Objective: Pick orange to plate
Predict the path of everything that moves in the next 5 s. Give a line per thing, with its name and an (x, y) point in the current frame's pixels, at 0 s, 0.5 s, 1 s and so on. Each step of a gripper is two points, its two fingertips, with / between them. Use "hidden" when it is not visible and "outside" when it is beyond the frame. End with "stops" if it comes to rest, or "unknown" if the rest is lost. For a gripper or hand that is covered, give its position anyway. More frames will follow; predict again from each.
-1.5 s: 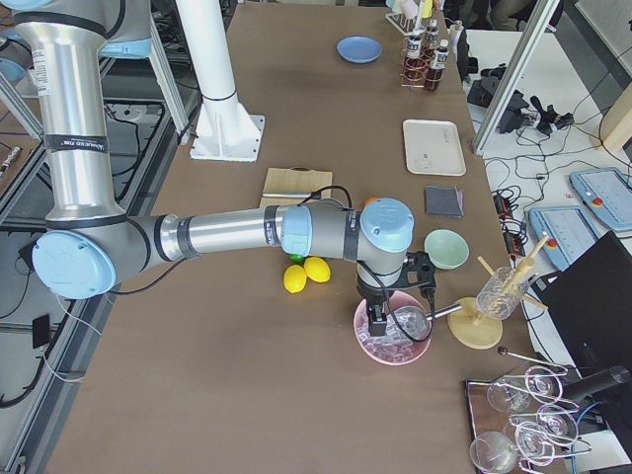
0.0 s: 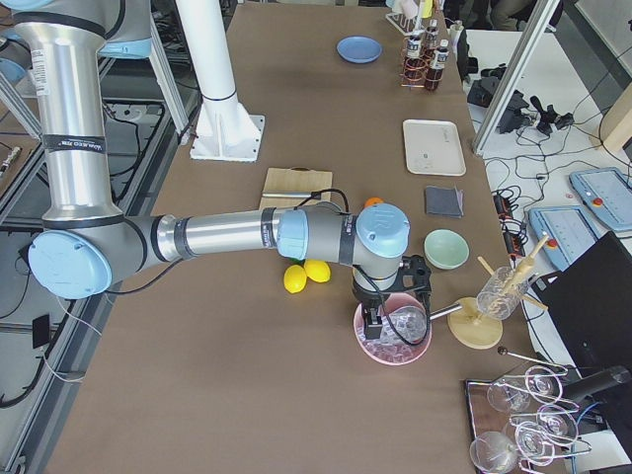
robot's left gripper: outside outside outside outside outside outside outside (368, 10)/(366, 18) (363, 27)/(360, 34) (358, 34)/(355, 42) (356, 39)/(354, 43)
robot's right gripper: (364, 294)/(369, 331) (364, 294)/(369, 331) (364, 293)/(369, 330) (364, 293)/(369, 330) (364, 293)/(368, 330) (363, 289)/(368, 326) (367, 278)/(371, 313) (374, 259)/(378, 292) (381, 243)/(384, 274) (386, 231)/(389, 262) (388, 228)/(391, 258)

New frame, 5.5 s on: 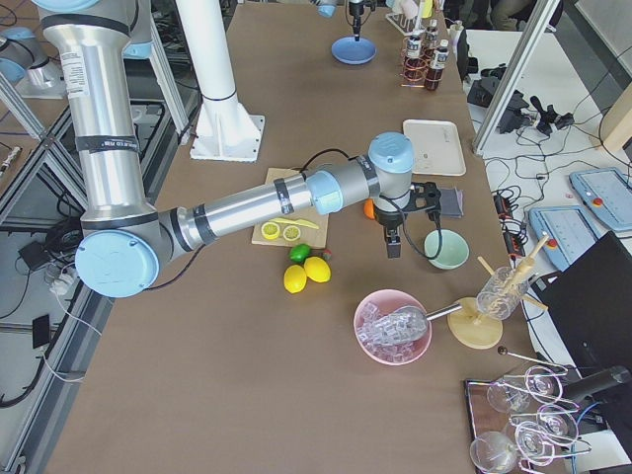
blue plate: (354, 50) (359, 52) (365, 54) (365, 69) (362, 97) (344, 121) (338, 132) (335, 139) stops
robot's left gripper: (356, 42)/(355, 43) (362, 37)/(362, 37) (365, 35)/(365, 35) (364, 58)/(364, 58) (358, 83)/(358, 83) (339, 109)/(339, 109) (328, 121)/(329, 122) (333, 122)/(333, 123) (351, 105)/(353, 111) (371, 81)/(372, 90) (379, 66)/(381, 75)
robot's right gripper: (388, 225)/(392, 255) (391, 218)/(395, 247) (394, 202)/(398, 228) (389, 183)/(391, 206) (385, 176)/(386, 197) (385, 177)/(386, 198) (385, 177)/(385, 198) (385, 177)/(384, 198) (381, 178)/(381, 198) (376, 187)/(376, 206) (377, 199)/(378, 219)

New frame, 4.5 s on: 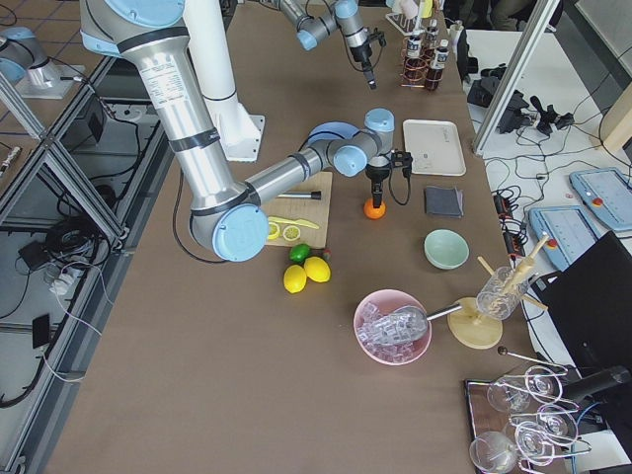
orange: (374, 208) (374, 205) (374, 203) (372, 193) (366, 166) (360, 140) (345, 130) (340, 133) (339, 139) stops
robot's left gripper: (371, 81)/(373, 89) (379, 66)/(381, 75) (380, 62)/(383, 71) (383, 60)/(385, 68) (386, 50)/(388, 60) (387, 38)/(388, 49) (384, 29)/(384, 40) stops
robot's right gripper: (376, 187)/(376, 207) (377, 199)/(378, 219) (374, 198)/(374, 217) (376, 190)/(376, 206) (380, 164)/(381, 180) (364, 132)/(363, 147) (345, 124)/(345, 139) (338, 125)/(338, 141) (339, 132)/(338, 147) (341, 130)/(339, 149) (349, 115)/(345, 134)

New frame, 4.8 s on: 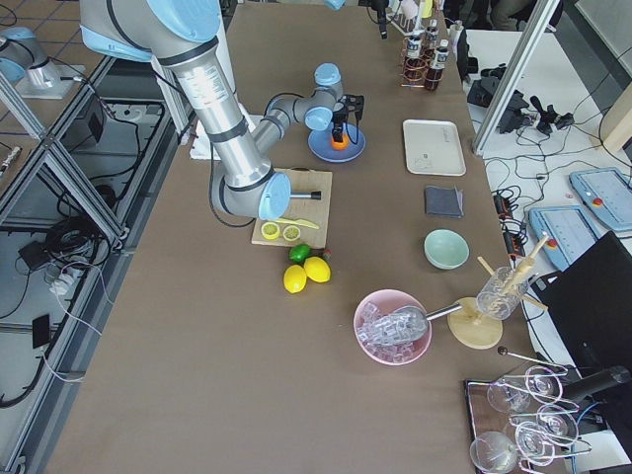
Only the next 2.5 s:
robot's left gripper: (382, 28)/(383, 39) (383, 26)/(384, 37) (382, 10)/(381, 22) outside outside outside
robot's right gripper: (344, 123)/(341, 141) (361, 114)/(356, 133) (379, 157)/(380, 177) (379, 219)/(385, 245) (376, 282)/(381, 317) (375, 298)/(379, 334)

